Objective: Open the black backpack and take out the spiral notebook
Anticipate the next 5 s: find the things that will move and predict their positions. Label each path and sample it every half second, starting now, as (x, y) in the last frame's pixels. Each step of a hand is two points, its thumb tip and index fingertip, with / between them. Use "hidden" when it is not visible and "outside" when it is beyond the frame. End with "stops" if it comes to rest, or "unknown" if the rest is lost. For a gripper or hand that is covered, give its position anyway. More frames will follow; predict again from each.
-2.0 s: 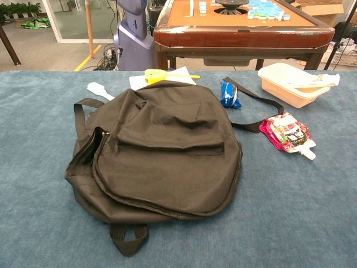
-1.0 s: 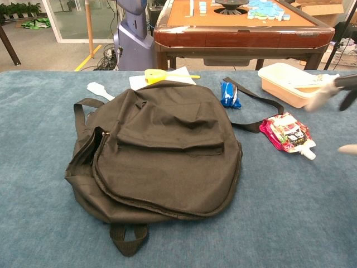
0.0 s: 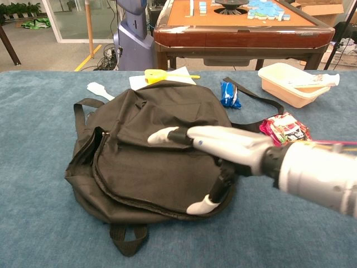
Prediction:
black backpack: (156, 154) (156, 154) (158, 152) (158, 152) (158, 152) (158, 152) (159, 148) (159, 141) stops
left robot hand: outside outside outside outside outside outside outside (36, 109)/(46, 95) (90, 143)/(103, 125) (108, 164)/(140, 138) (118, 172)/(152, 147)
right robot hand: (188, 211)/(149, 141) (169, 222)/(135, 156) (171, 217)/(140, 154) (189, 211)/(155, 151) (197, 195)/(166, 145) (178, 163)/(170, 150) (181, 105)/(177, 99) (186, 65)/(184, 64) (191, 53)/(190, 52) (197, 56)/(195, 55) (199, 60)/(197, 59)

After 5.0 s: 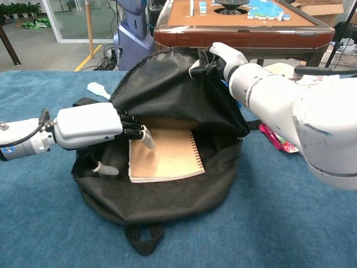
black backpack: (160, 140) (160, 140) (160, 140) (162, 140) (163, 140) (163, 140) (163, 141) (163, 144) (162, 152) stops
brown spiral notebook: (163, 151) (163, 151) (164, 151) (166, 150) (168, 147) (163, 141) (146, 119) (75, 74) (46, 44) (50, 42) (90, 83)
left robot hand: (118, 172)/(152, 147) (122, 174)/(158, 147) (126, 175)/(161, 146) (133, 173)/(163, 143) (141, 162)/(159, 148) (143, 142)/(154, 132) (129, 106)/(138, 88) (57, 19)/(75, 0) (27, 0)/(47, 0) (41, 0)/(59, 0) (97, 64)/(101, 46)
right robot hand: (199, 60)/(197, 59) (200, 62)/(198, 60) (201, 63)/(198, 61) (201, 63)/(199, 62) (202, 62)/(200, 60) (205, 61)/(203, 59) (210, 64)/(208, 63) (202, 73)/(200, 71) (182, 154)/(158, 94) (222, 112)/(194, 36) (259, 72)/(251, 0)

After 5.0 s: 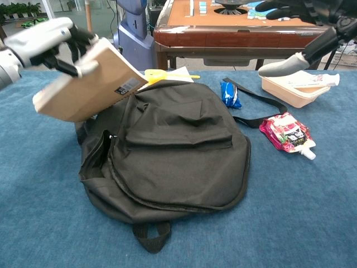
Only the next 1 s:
brown spiral notebook: (90, 83) (93, 121) (93, 121)
left robot hand: (97, 64)/(101, 46) (82, 104)/(103, 70) (0, 91)/(4, 58)
right robot hand: (259, 72)/(251, 0) (306, 61)/(310, 0) outside

